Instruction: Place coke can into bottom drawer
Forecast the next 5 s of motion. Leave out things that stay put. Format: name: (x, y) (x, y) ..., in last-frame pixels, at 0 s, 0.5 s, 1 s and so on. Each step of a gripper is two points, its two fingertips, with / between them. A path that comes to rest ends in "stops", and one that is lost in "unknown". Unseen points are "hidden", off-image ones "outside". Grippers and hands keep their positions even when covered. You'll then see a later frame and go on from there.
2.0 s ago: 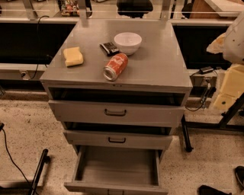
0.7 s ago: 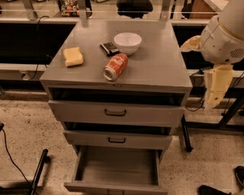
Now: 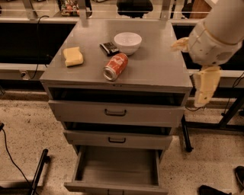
red coke can: (116, 67) (116, 67) (116, 67) (116, 67) (116, 67) (116, 67) (118, 67) (123, 59) (125, 63) (126, 75) (123, 92)
robot gripper with yellow fingers: (171, 48)/(197, 106) (136, 49)/(168, 97) (112, 50)/(148, 88) (98, 51)/(139, 80) (95, 58)/(133, 79) (99, 66)/(128, 80) (105, 70)/(122, 81) (109, 59)/(126, 74) (112, 63)/(127, 80) (113, 74)/(128, 93) (110, 89)/(123, 110)

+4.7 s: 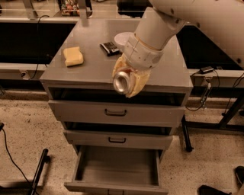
red coke can: (127, 79) (122, 99) (117, 119) (119, 138) (132, 157) (133, 161) (135, 158) (138, 154) (138, 156) (137, 159) (136, 161)
robot gripper with yellow fingers: (113, 77)/(128, 97) (109, 95)/(121, 116) (105, 114)/(115, 136) (108, 132)/(115, 154) (123, 150)/(126, 171) (124, 154)/(127, 173) (128, 151)/(129, 169) (131, 147)/(132, 162) (132, 150)/(132, 163) (132, 153)/(131, 166) (131, 155)/(131, 168)

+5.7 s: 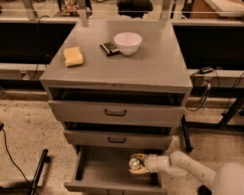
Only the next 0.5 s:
robot gripper with yellow fingers: (130, 157)/(130, 171) (133, 151)/(132, 180)

